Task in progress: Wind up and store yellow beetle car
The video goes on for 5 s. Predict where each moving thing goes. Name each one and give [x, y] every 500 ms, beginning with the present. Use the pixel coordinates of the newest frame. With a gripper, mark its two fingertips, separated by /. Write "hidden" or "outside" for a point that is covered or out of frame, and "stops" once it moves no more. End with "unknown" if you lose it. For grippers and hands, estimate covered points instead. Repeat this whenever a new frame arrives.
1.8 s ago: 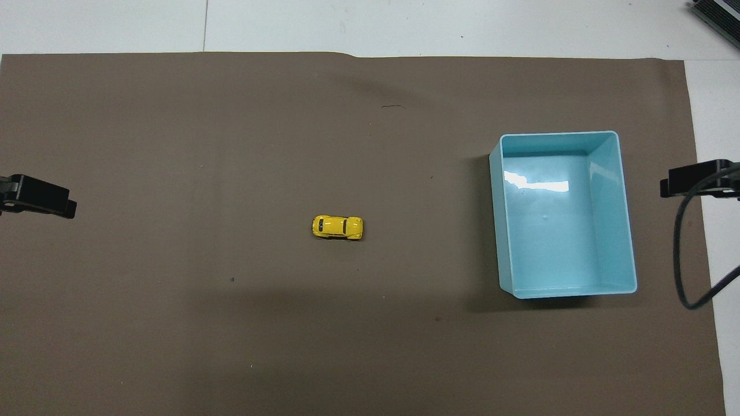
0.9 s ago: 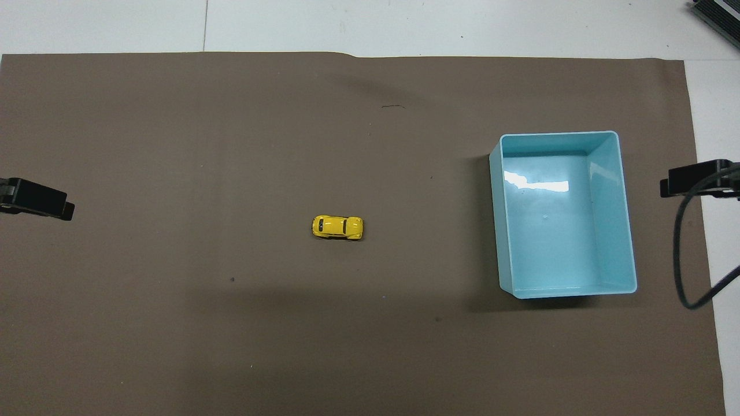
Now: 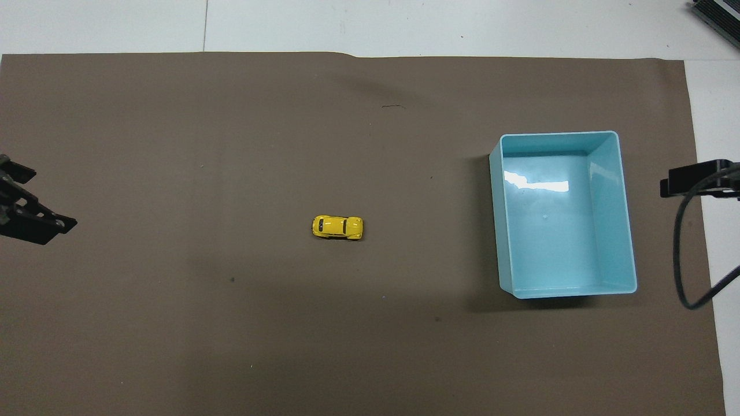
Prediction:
robot's left gripper: [68, 226]/[28, 180] [102, 222]/[87, 169] [171, 208]/[168, 157] [243, 211]/[246, 165] [294, 227]/[296, 184] [328, 239]/[326, 198] [341, 248]/[338, 208] [340, 251]/[337, 214] [341, 249]/[338, 217] [340, 239]/[338, 221] [335, 238]/[333, 221]

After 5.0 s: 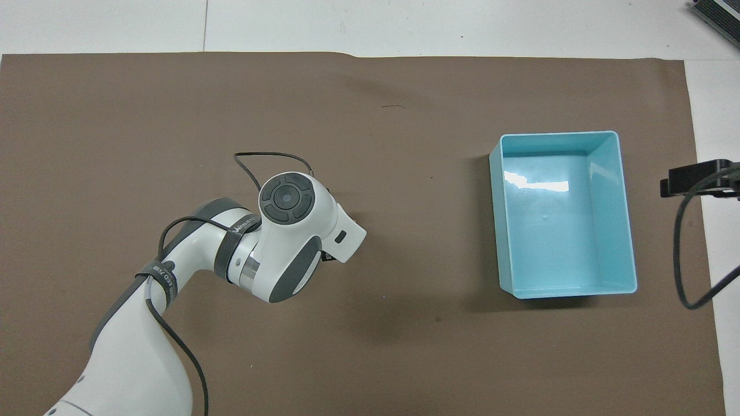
yellow beetle toy car: hidden hidden hidden hidden hidden [309, 228] [401, 222] [466, 217] stops
robot's left gripper: [335, 238]/[333, 221] [323, 238]/[321, 221] [310, 238]/[307, 221] [296, 238]/[293, 220] [279, 237]/[278, 220] [270, 240]/[267, 203] [233, 220]/[220, 177] [180, 201]/[141, 171] [142, 176]/[87, 169] [96, 176]/[35, 179] [82, 192]/[18, 195]

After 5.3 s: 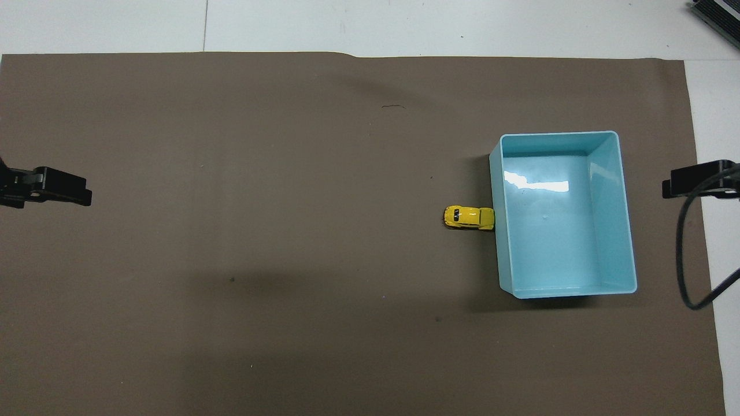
robot's right gripper: outside/[670, 190] [730, 185]/[662, 202] [696, 173]/[648, 222] [665, 174]/[626, 230] [638, 179]/[603, 235] [594, 184]/[572, 243] [517, 187]/[508, 242] [501, 186]/[497, 236] [500, 185]/[495, 234] [491, 187]/[488, 232] [490, 189]/[486, 233]

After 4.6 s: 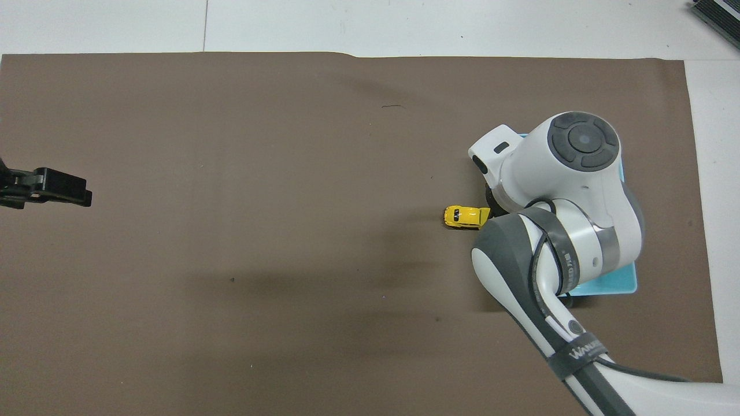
yellow beetle toy car: [469, 217] [469, 217] [469, 217] [469, 217] [469, 217] [469, 219] [469, 217] [467, 208] [470, 202] [493, 197] [537, 202]
robot's right gripper: [491, 187]/[488, 232] [489, 191]/[486, 235] [478, 198]/[475, 239] [472, 200]/[471, 238] [473, 203]/[473, 235] [474, 207]/[474, 229] [473, 208]/[473, 225] [470, 198]/[470, 215] [470, 191]/[470, 209] [494, 187]/[493, 207] [540, 185]/[542, 204]

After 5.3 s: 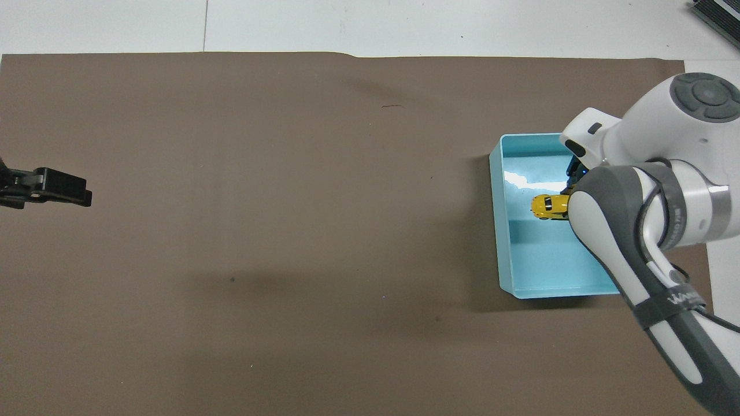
yellow beetle toy car: [562, 207] [562, 217] [548, 229] stops
robot's right gripper: [565, 194]/[568, 213] [567, 206]/[569, 224] [553, 218]/[555, 235] [548, 215]/[552, 239] [557, 196]/[560, 238] [571, 176]/[563, 221] [616, 168]/[585, 210] [636, 180]/[586, 210] [622, 187]/[567, 208] [641, 183]/[583, 199] [649, 182]/[591, 197]

